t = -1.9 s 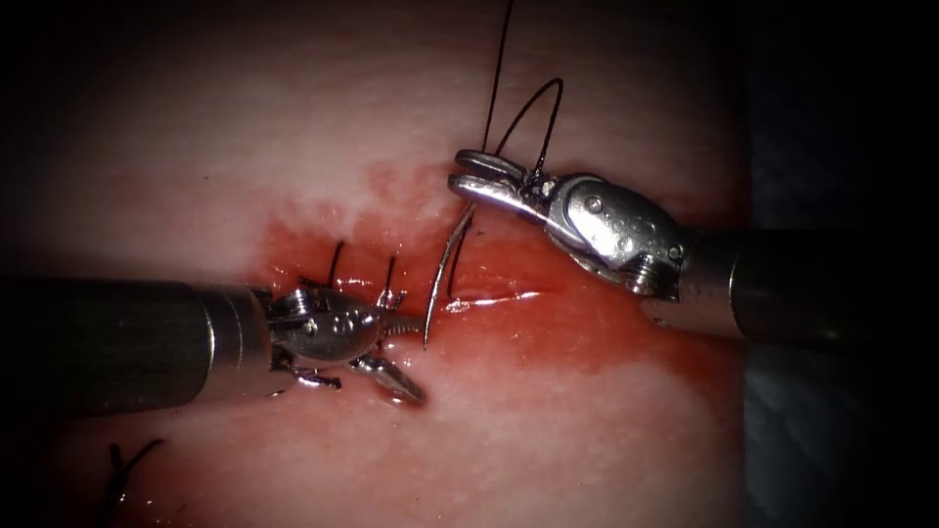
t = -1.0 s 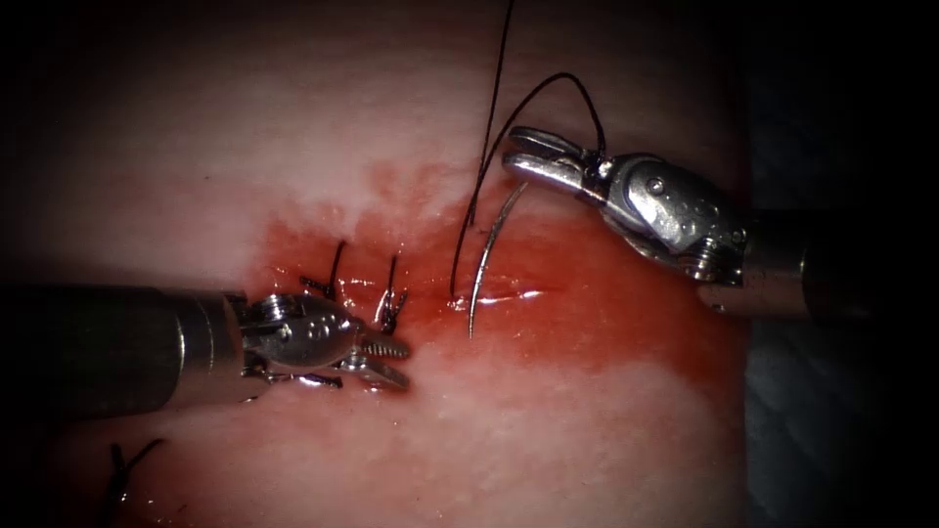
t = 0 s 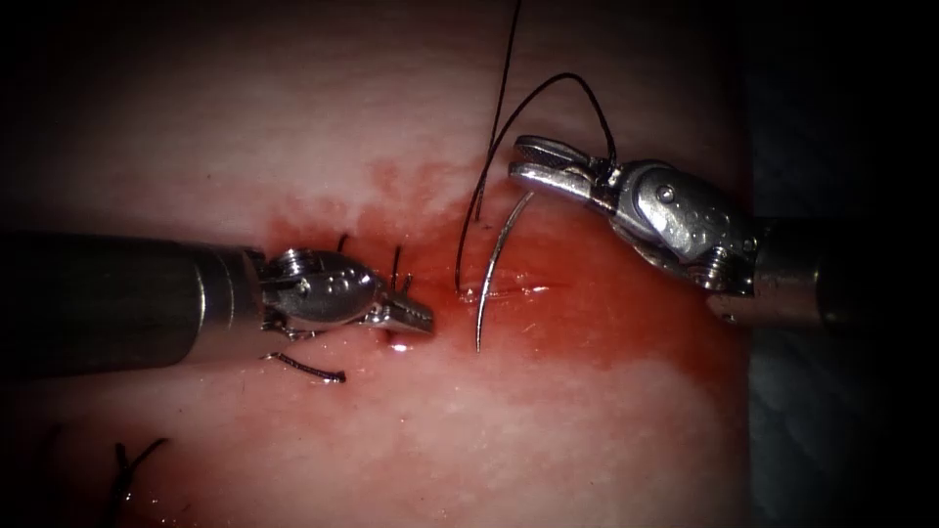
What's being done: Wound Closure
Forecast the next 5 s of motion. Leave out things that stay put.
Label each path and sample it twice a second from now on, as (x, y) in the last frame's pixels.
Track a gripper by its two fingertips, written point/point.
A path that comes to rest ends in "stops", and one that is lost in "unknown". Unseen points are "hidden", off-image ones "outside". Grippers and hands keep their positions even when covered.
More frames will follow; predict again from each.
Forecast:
curved suture needle: (505, 242) (505, 246) (503, 249) (502, 251) (498, 253) (495, 255) (494, 252) (508, 245) (483, 238) (465, 241) (447, 245)
black suture thread: (514, 129) (514, 133) (511, 142) (496, 154) (487, 159) (480, 163) (472, 160) (469, 153) (452, 147) (439, 151) (427, 155)
left gripper: (433, 315)/(430, 329) (453, 290)/(450, 299) (456, 282)/(453, 290) (450, 289)/(448, 296) (440, 290)/(434, 306) (433, 288)/(425, 316) (423, 279)/(421, 327) (421, 279)/(420, 330) (420, 279)/(418, 330) stops
right gripper: (516, 142)/(509, 170) (516, 147)/(511, 173) (516, 150)/(511, 177) (516, 151)/(509, 179) (513, 153)/(505, 182) (508, 154)/(501, 182) (508, 153)/(500, 179) (511, 147)/(503, 173) (474, 141)/(467, 169) (450, 151)/(442, 178) (426, 161)/(418, 187)

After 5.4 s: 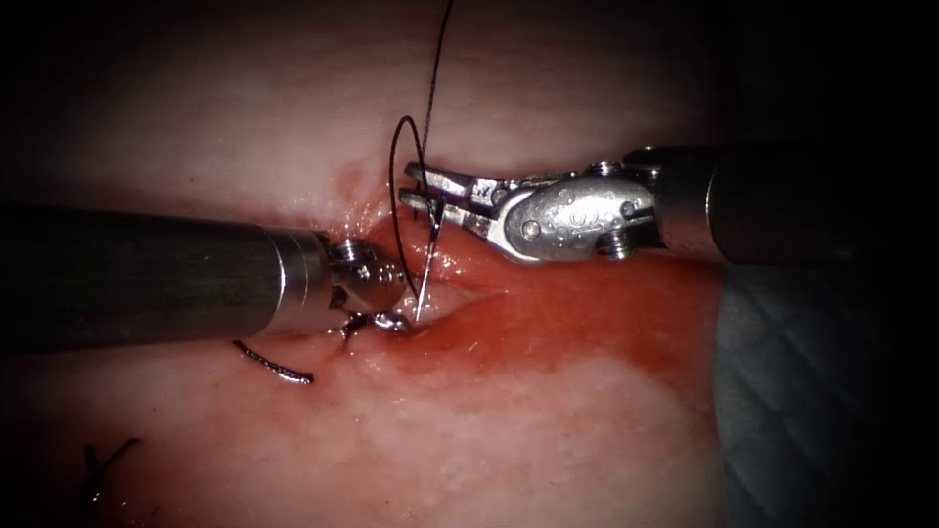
curved suture needle: (433, 248) (428, 270) (429, 273) (438, 258) (446, 239) (450, 222) (454, 206) (451, 202) stops
black suture thread: (417, 158) (417, 167) (414, 169) (428, 165) (442, 157) (446, 147) (451, 137) (440, 133) (431, 131) stops
left gripper: (411, 279)/(409, 329) (409, 277)/(407, 327) (399, 266)/(408, 329) (385, 275)/(400, 346) (391, 308)/(402, 368) (410, 344)/(418, 387) (429, 380)/(433, 407) (434, 388)/(437, 409) stops
right gripper: (406, 169)/(399, 195) (401, 212)/(394, 237) (407, 225)/(400, 252) (418, 219)/(410, 246) (422, 200)/(415, 226) (424, 171)/(418, 197) (427, 142)/(421, 167) (418, 131)/(412, 152) (413, 129)/(407, 150) (410, 135)/(404, 157) (415, 139)/(408, 155)

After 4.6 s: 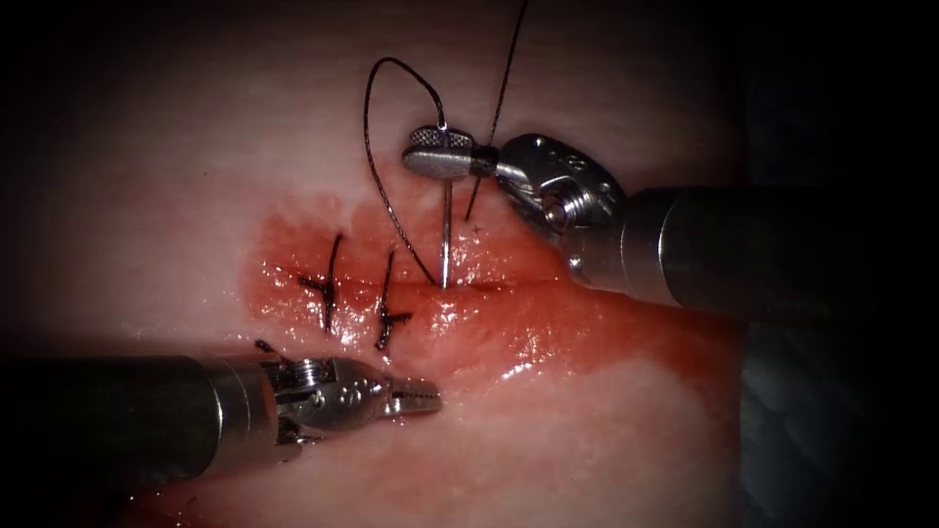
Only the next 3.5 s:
curved suture needle: (446, 201) (450, 197) (442, 206) (436, 219) (432, 237) (428, 274) (423, 318) (420, 340)
black suture thread: (427, 132) (424, 129) (413, 142) (404, 154) (394, 164) (386, 172) (384, 180) (387, 183)
left gripper: (439, 389)/(442, 406) (439, 390)/(440, 408) (437, 399)/(437, 414) (432, 404)/(433, 419) (427, 410)/(428, 424) (422, 412)/(422, 427) (418, 412)/(417, 429) (417, 414)/(415, 431)
right gripper: (409, 136)/(403, 158) (417, 139)/(409, 154) (404, 164)/(399, 173) (396, 187)/(391, 193) (391, 206)/(386, 212) (384, 246)/(380, 253) (381, 290)/(376, 297) (381, 304)/(377, 311)

